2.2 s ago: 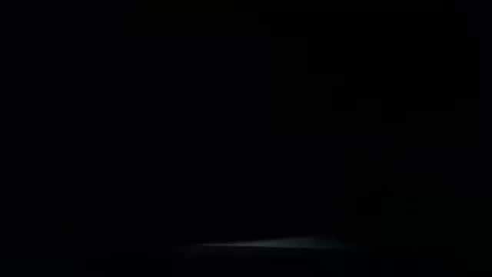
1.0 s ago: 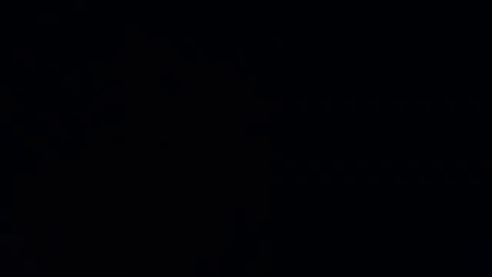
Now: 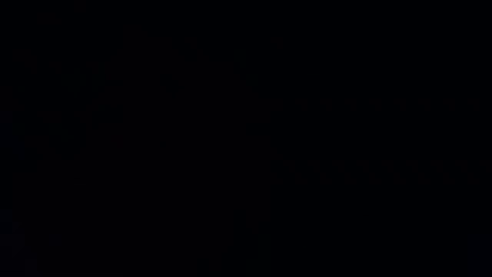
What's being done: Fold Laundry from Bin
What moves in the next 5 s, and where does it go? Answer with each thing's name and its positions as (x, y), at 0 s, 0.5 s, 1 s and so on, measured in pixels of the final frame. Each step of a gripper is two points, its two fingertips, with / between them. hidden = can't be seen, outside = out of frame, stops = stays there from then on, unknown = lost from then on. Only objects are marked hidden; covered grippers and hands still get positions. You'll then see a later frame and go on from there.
khaki shorts: (246, 138) (246, 138) (240, 171) (241, 188) (245, 192) (246, 192) stops
left gripper: outside outside (168, 151)/(171, 150) (167, 153)/(170, 153) (167, 154)/(170, 153) (167, 154)/(170, 153) (167, 154)/(170, 153) (167, 154)/(170, 153) (167, 154)/(170, 153) (165, 152)/(172, 151) (140, 131)/(147, 131)
right gripper: outside outside (369, 143)/(374, 145) (400, 163)/(406, 164) (407, 155)/(414, 157) (385, 150)/(391, 151) (374, 160)/(381, 162) (373, 177)/(377, 178) (374, 172)/(378, 173) (373, 166)/(380, 167) (372, 146)/(378, 146)

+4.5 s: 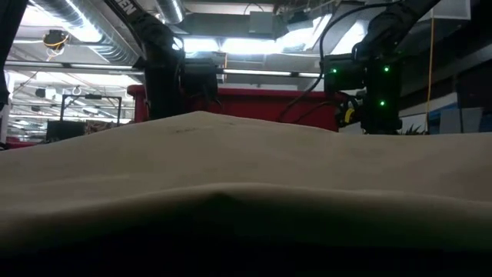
khaki shorts: (248, 195) (248, 195) (248, 195) (248, 195) (248, 195) (245, 190) (237, 175) (230, 160) (228, 154) (232, 163) (238, 199)
left gripper: (165, 152)/(172, 151) (140, 131)/(147, 131) (115, 110)/(123, 110) outside outside outside outside outside outside outside outside
right gripper: (373, 166)/(380, 167) (372, 146)/(378, 146) (371, 126)/(376, 126) (380, 109)/(385, 110) (392, 93)/(398, 95) (399, 83)/(406, 86) outside outside outside outside outside

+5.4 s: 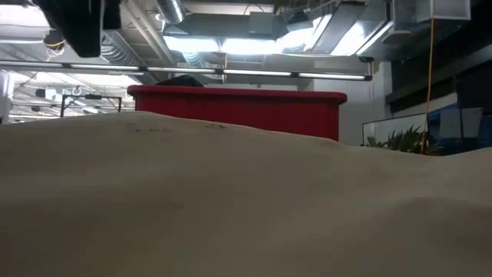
left gripper: (86, 56)/(98, 55) (37, 163)/(61, 160) (38, 177)/(60, 173) (38, 176)/(57, 173) (44, 151)/(60, 149) (60, 123)/(72, 121) (68, 115)/(78, 113) (85, 95)/(103, 95) (100, 68)/(126, 70) outside outside

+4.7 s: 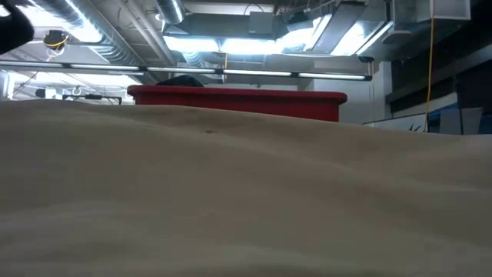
khaki shorts: (238, 193) (238, 194) (240, 195) (241, 197) (245, 119) (265, 112) (268, 138) (269, 156) (268, 161) (266, 163) (265, 164)
left gripper: outside outside outside outside outside (148, 6)/(155, 6) (169, 59)/(174, 58) (171, 115)/(175, 114) (167, 134)/(171, 133) (165, 129)/(169, 128) (164, 119)/(168, 118)
right gripper: outside outside outside outside outside (415, 27)/(421, 28) (371, 109)/(377, 109) (364, 138)/(370, 138) (366, 139)/(372, 140) (365, 132)/(369, 132) (363, 122)/(366, 122)

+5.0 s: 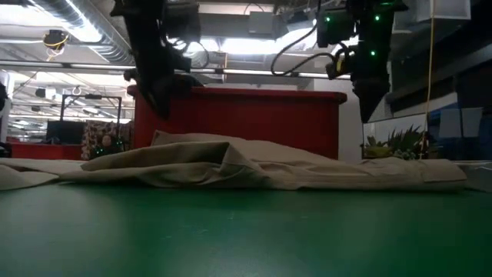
left gripper: (164, 119)/(168, 118) (161, 109)/(166, 109) (162, 138)/(167, 137) (116, 168)/(123, 165) (117, 168)/(124, 165) (128, 170)/(134, 167) (148, 170)/(153, 167) (167, 159)/(172, 156) (196, 141)/(201, 138) (184, 147)/(189, 144) (163, 160)/(171, 156)
right gripper: (363, 122)/(366, 122) (360, 125)/(364, 125) (381, 155)/(387, 156) (410, 174)/(421, 175) stops

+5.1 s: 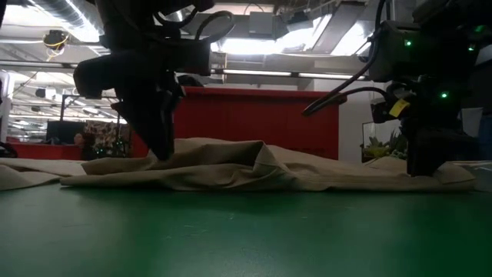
khaki shorts: (268, 166) (268, 168) (260, 170) (266, 172) (266, 173) (266, 173) (252, 174) (234, 175) (229, 175) (227, 176) (217, 178)
left gripper: (162, 161)/(170, 157) (152, 177)/(158, 174) (114, 159)/(121, 157) (103, 171)/(113, 168) (169, 128)/(174, 127) (181, 148)/(185, 147) (150, 163)/(156, 161) (111, 173)/(120, 171) (156, 146)/(163, 145) (197, 147)/(202, 145) (178, 168)/(184, 165)
right gripper: (411, 175)/(421, 175) (411, 175)/(421, 175) (411, 175)/(421, 175) (418, 171)/(428, 174) (391, 151)/(397, 153) (390, 165)/(398, 166) (380, 168)/(389, 170) (367, 167)/(377, 170) (348, 140)/(353, 143) (368, 144)/(375, 148) (383, 165)/(391, 172)

